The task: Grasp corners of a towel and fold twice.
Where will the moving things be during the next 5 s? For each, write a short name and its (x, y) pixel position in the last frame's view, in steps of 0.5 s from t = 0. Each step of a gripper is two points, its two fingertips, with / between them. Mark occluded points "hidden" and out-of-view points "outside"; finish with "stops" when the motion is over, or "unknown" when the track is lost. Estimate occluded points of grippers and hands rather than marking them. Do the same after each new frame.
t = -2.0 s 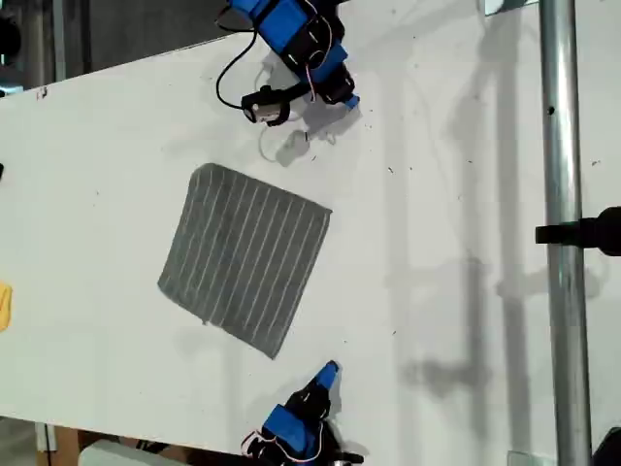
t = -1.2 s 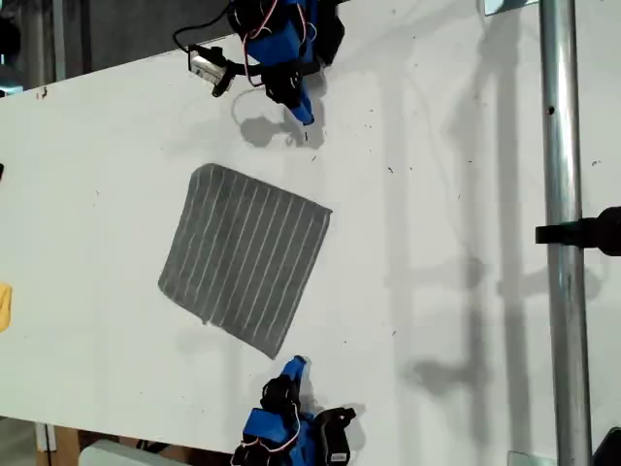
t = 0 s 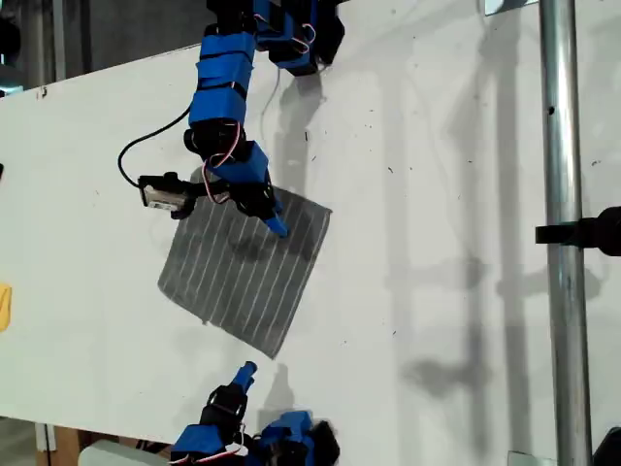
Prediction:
gray striped towel: (244, 256) (244, 256) (244, 256) (243, 255) (241, 253) (242, 253) (243, 252) (252, 253) (273, 254) (295, 252) (275, 238)
robot's left gripper: (247, 370)/(249, 365) (247, 372)/(251, 361) (250, 374)/(254, 362) (250, 374)/(254, 363) (258, 369)/(263, 352) (267, 337)/(274, 320) (269, 343)/(275, 324) (272, 339)/(272, 338) (283, 340)/(283, 339) (295, 329)/(295, 329) (240, 296)/(240, 296)
robot's right gripper: (278, 218)/(276, 204) (288, 205)/(269, 173) (300, 202)/(285, 174) (302, 203)/(297, 193) (302, 202)/(302, 201) (304, 202)/(304, 202) (304, 206)/(304, 205) (301, 208)/(301, 207) (326, 200)/(326, 200) (329, 188)/(329, 188) (262, 161)/(262, 160)

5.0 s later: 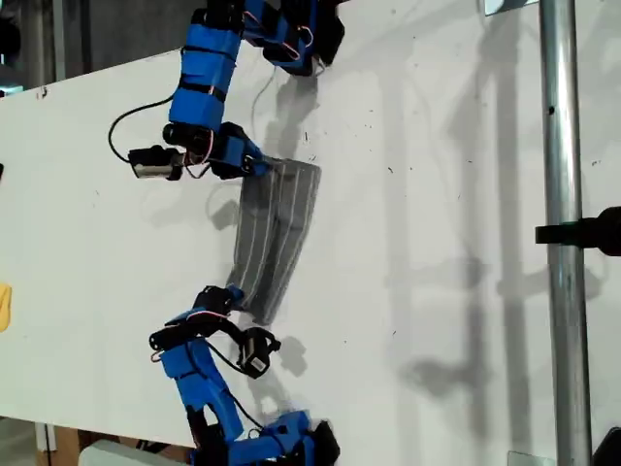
gray striped towel: (275, 238) (272, 238) (271, 238) (271, 238) (271, 238) (271, 238) (271, 238) (267, 247) (261, 260) (262, 238) (267, 193)
robot's left gripper: (240, 296)/(240, 296) (241, 303)/(241, 302) (259, 303)/(259, 303) (246, 314)/(255, 293) (224, 362)/(226, 347) (279, 371)/(279, 371) (290, 368)/(290, 368) (295, 369)/(295, 369) (296, 369)/(296, 369) stops
robot's right gripper: (262, 161)/(262, 160) (275, 166)/(275, 166) (291, 167)/(291, 166) (280, 151)/(275, 124) (264, 99)/(272, 68) (296, 88)/(305, 57) (294, 118)/(306, 73) (300, 146)/(312, 108) (286, 183)/(294, 147) (267, 199)/(270, 190) (258, 164)/(258, 162)

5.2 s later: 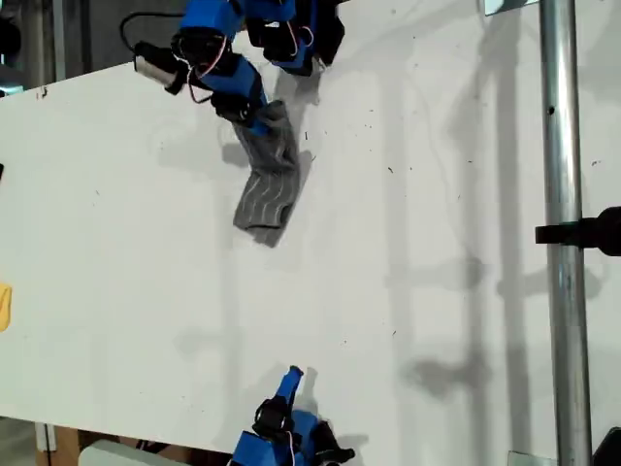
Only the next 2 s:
gray striped towel: (269, 175) (274, 181) (267, 203) (259, 225) (259, 225)
robot's left gripper: (300, 370)/(300, 370) (301, 370)/(301, 370) (301, 370)/(301, 370) (302, 369)/(302, 369) (304, 356)/(304, 356)
robot's right gripper: (262, 130)/(262, 129) (254, 173)/(254, 172) (242, 225)/(248, 201) (215, 216)/(217, 208) (263, 142)/(263, 142)

